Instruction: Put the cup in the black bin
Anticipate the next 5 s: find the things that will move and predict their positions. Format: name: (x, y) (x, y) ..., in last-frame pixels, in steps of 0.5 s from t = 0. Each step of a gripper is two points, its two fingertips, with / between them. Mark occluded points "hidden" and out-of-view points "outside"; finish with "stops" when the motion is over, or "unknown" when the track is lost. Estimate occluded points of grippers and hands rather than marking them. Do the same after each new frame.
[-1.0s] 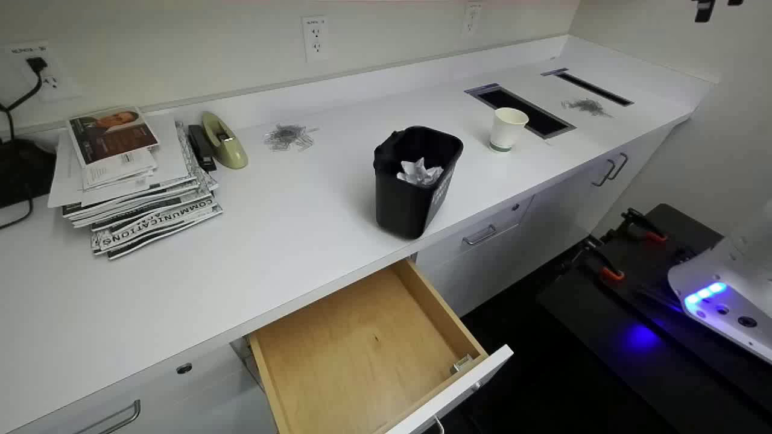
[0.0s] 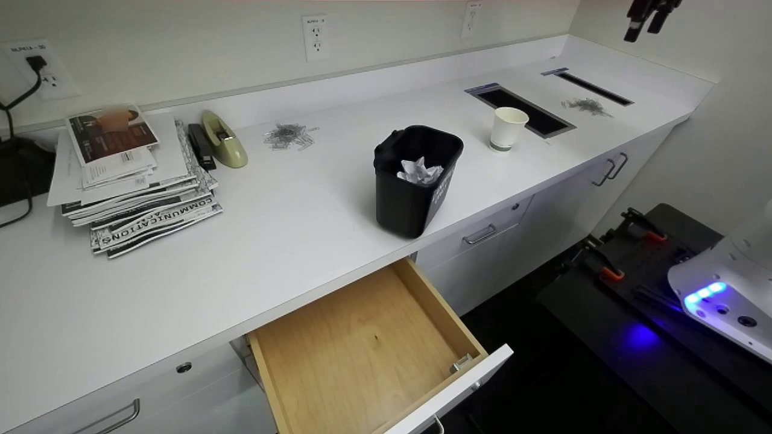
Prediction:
white paper cup: (507, 129) (507, 129) (507, 129) (507, 129) (507, 129) (507, 129) (507, 129) (507, 129) (503, 127) (519, 86) (520, 70)
gripper: (647, 33)/(627, 42) (592, 69)/(576, 81) (585, 83)/(570, 96) (561, 91)/(544, 101) (534, 100)/(515, 108) (527, 107)/(506, 114) (526, 113)/(507, 118) (517, 119)/(511, 121) (514, 117)/(513, 117) (528, 74)/(527, 75) (526, 54)/(526, 55)

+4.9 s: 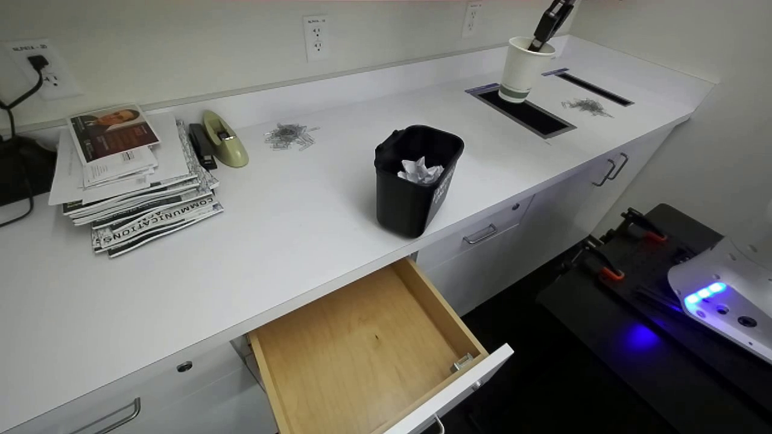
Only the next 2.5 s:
white paper cup: (523, 69) (507, 77) (454, 104) (441, 118) (429, 132) (419, 143)
gripper: (529, 56)/(529, 56) (509, 62)/(509, 62) (455, 87)/(455, 88) (432, 112)/(431, 117) (429, 89)/(424, 107) (461, 47)/(454, 65)

